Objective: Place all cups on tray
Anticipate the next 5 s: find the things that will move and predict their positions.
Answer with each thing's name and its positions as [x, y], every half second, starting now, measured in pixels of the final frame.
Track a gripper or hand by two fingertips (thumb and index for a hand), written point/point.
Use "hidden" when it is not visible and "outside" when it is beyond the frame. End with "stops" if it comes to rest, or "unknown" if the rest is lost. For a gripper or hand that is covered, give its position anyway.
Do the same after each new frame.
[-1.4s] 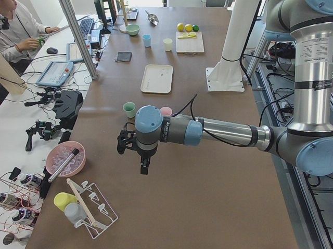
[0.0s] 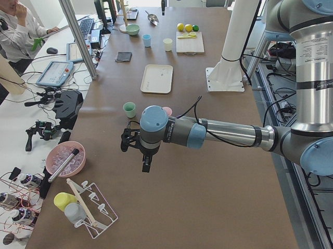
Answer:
pink cup: [165, 115] hidden hidden hidden [165, 115] [165, 115] [165, 115] [164, 106] [162, 95] [160, 84] [161, 82]
cream cup: [168, 45] [168, 45] [167, 46] [167, 49] [166, 51] [166, 56] [166, 63] hidden hidden hidden hidden
hand on the left: [19, 7]/[18, 5] [20, 7]/[18, 5] [21, 10]/[20, 8] [24, 13]/[24, 12] [26, 17]/[28, 15] outside outside outside outside outside outside
hand on the right: [54, 32]/[59, 29] [54, 32]/[59, 29] [54, 32]/[59, 29] [54, 32]/[59, 29] [54, 32]/[59, 29] [54, 32]/[59, 29] [54, 32]/[59, 29] [52, 33]/[56, 31] [50, 35]/[54, 32] [48, 36]/[51, 34] [47, 36]/[50, 34]
robot's left gripper: [145, 168]/[148, 149] [145, 150]/[147, 133] [148, 137]/[150, 122] [149, 135]/[151, 120] [153, 131]/[154, 117] [158, 122]/[159, 111] [163, 121]/[164, 112] [164, 116]/[164, 116] [160, 97]/[160, 97] [159, 86]/[159, 85] [163, 83]/[163, 83]
robot's right gripper: [164, 19]/[164, 15] [165, 30]/[165, 26] [167, 39]/[167, 35] [169, 46]/[168, 41] [167, 48]/[166, 47] [166, 55]/[166, 55] [166, 62]/[166, 62] [167, 65]/[167, 65] [164, 62]/[164, 60] [156, 47]/[158, 43] [151, 40]/[152, 36]

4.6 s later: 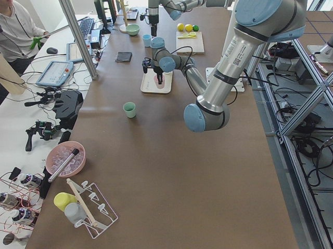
green cup: [130, 110] [130, 110] [130, 110] [130, 110] [130, 110] [130, 110] [130, 110] [130, 110] [130, 110] [131, 104] [138, 86]
blue cup: [147, 40] [147, 40] [147, 40] [147, 43] [148, 48] [150, 54] [153, 63] [153, 65] [153, 67] stops
robot's left gripper: [160, 84]/[160, 84] [164, 84]/[164, 83] [164, 83]/[164, 83] [162, 83]/[162, 76] [151, 91]/[152, 81] [139, 106]/[143, 97] [129, 111]/[133, 101] [123, 113]/[127, 103] [125, 118]/[128, 109] [130, 109]/[130, 108] [136, 88]/[136, 88]
robot's right gripper: [154, 44]/[156, 40] [149, 39]/[150, 34] [147, 38]/[147, 32] [146, 40]/[147, 36] [149, 44]/[149, 44] [151, 53]/[151, 53] [155, 63]/[155, 63] [155, 66]/[156, 65] [152, 58]/[155, 55] [148, 52]/[152, 48] [148, 49]/[151, 45]

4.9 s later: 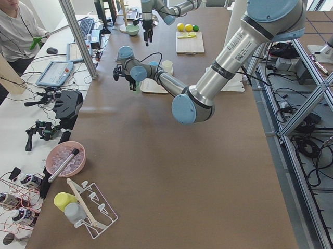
green cup: [137, 87] [142, 84] [146, 81] [149, 80] stops
robot's left gripper: [135, 91]/[135, 91] [145, 82]/[145, 82] [149, 84]/[149, 83] [147, 84]/[147, 77] [135, 102]/[140, 92] [131, 143]/[140, 130] [146, 161]/[152, 145] [146, 159]/[153, 143] [145, 160]/[151, 144] stops
robot's right gripper: [148, 49]/[151, 45] [148, 47]/[151, 43] [148, 47]/[152, 43] [148, 42]/[150, 38] [149, 30]/[150, 25] [154, 22]/[154, 17] [159, 18]/[158, 13] [161, 16]/[160, 11] stops

